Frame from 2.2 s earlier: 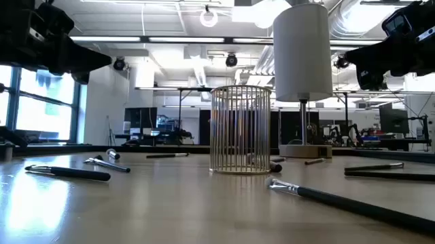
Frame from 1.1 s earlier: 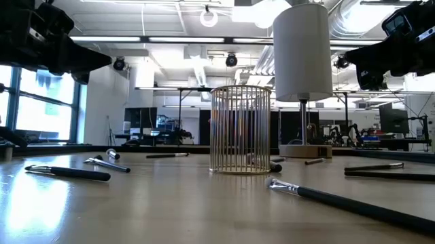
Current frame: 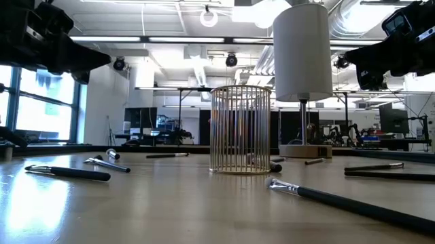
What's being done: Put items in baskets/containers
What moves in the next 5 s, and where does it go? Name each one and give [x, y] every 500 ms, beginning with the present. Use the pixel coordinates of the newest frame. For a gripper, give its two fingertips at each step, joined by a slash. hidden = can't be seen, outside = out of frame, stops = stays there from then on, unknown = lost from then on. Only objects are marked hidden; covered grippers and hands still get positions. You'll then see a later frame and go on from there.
robot's left gripper: [109, 59]/[108, 59] [115, 65]/[115, 65] [138, 59]/[138, 59] [173, 68]/[174, 68] [169, 103]/[177, 103] [184, 127]/[192, 126] [187, 141]/[195, 140] [191, 143]/[199, 142] [185, 154]/[193, 154] [185, 157]/[194, 157] [183, 158]/[183, 158]

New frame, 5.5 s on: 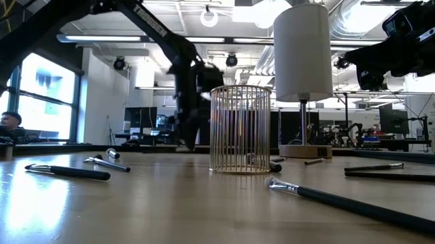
slim black makeup brush: [169, 150] [197, 97] [222, 39] [235, 32] [239, 57] [243, 81] [249, 112] [249, 124] stops
robot's left gripper: [190, 148]/[190, 148] [208, 89]/[208, 89] [225, 1]/[225, 1] [245, 3]/[245, 3] [247, 30]/[247, 30] [247, 41]/[247, 41] [244, 45]/[250, 36] [248, 29]/[254, 17] outside outside [172, 34]/[172, 34]

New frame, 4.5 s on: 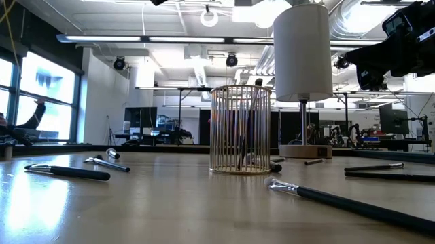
robot's left gripper: outside [172, 34]/[172, 34] [118, 69]/[118, 69] [106, 57]/[106, 57] [109, 61]/[109, 61] [112, 62]/[112, 62] stops
robot's right gripper: [346, 57]/[346, 57] [346, 57]/[346, 57] [338, 50]/[338, 50] [333, 58]/[333, 58] [334, 37]/[334, 37] [284, 18]/[284, 18] [311, 70]/[312, 70] [362, 133]/[377, 134] [386, 153]/[403, 154] [398, 152]/[415, 151] [402, 166]/[420, 165]

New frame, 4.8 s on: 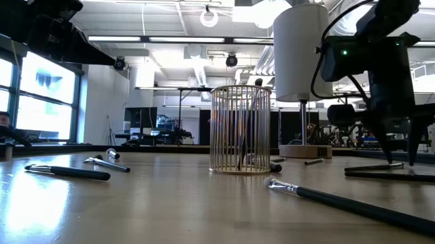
slim black makeup brush: [249, 124] [249, 124] [249, 124] [249, 124] [249, 124] [249, 124] [249, 124] [249, 124] [246, 126] [242, 128] [239, 129]
long black makeup brush: [374, 167] [374, 167] [378, 168] [369, 163] [336, 134] [312, 74] [286, 40] [262, 65] [246, 89] [235, 113] [232, 118]
robot's left gripper: [115, 61]/[115, 61] [115, 62]/[115, 62] [115, 62]/[115, 62] [115, 62]/[115, 62] [115, 61]/[115, 61] [117, 57]/[117, 57] [117, 57]/[117, 57] [117, 57]/[117, 57] [117, 57]/[117, 57] [116, 59]/[116, 59] [121, 47]/[121, 47]
robot's right gripper: [396, 165]/[413, 165] [401, 169]/[419, 169] [404, 173]/[409, 173] [370, 162]/[370, 162] [327, 127]/[327, 127] [301, 43]/[301, 43] outside [249, 3]/[249, 3] [241, 39]/[241, 39] [242, 22]/[242, 26] [292, 36]/[292, 36]

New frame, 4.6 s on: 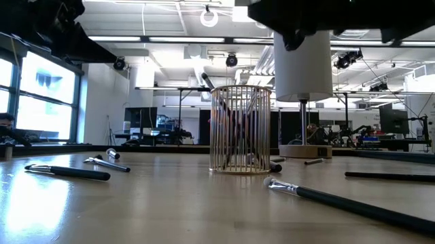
thick makeup brush with silver ferrule: [113, 154] [113, 154] [113, 154] [113, 154] [113, 154] [113, 154] [113, 154] [113, 154] [113, 153] [148, 96] [183, 39]
robot's left gripper: [116, 59]/[116, 59] [125, 41]/[125, 41] [144, 42]/[144, 42] [138, 72]/[138, 72] [112, 121]/[124, 120] [104, 147]/[118, 146] [103, 155]/[117, 155] [106, 155]/[113, 155] [112, 155]/[112, 155] [139, 121]/[139, 121] [186, 33]/[186, 33]
robot's right gripper: [247, 8]/[246, 12] [307, 56]/[307, 57] [354, 110]/[354, 110] [348, 113]/[348, 113] [345, 113]/[346, 113] [344, 112]/[344, 112] [343, 112]/[343, 112] [339, 109]/[339, 109] stops

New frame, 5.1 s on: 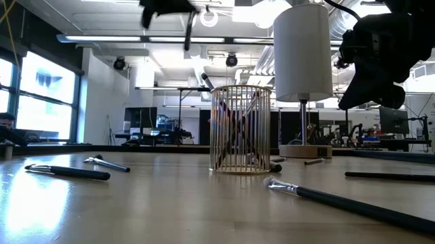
thick makeup brush with silver ferrule: [190, 28] [207, 52] [225, 75] [236, 89] [238, 97] [249, 126] stops
robot's left gripper: [197, 11]/[197, 11] outside [255, 37]/[255, 36] [254, 48]/[254, 47] [254, 48]/[254, 46] [252, 45]/[255, 32] [229, 14]/[236, 1] [180, 48]/[180, 48] [155, 55]/[155, 54] [126, 42]/[126, 42] [121, 38]/[121, 38]
robot's right gripper: [339, 107]/[340, 108] [340, 107]/[340, 107] [342, 107]/[342, 107] [342, 107]/[342, 108] [346, 108]/[346, 108] [346, 108]/[346, 108] [344, 107]/[344, 107] [339, 100]/[339, 100] [325, 85]/[325, 85] [281, 76]/[281, 76] [308, 120]/[308, 120]

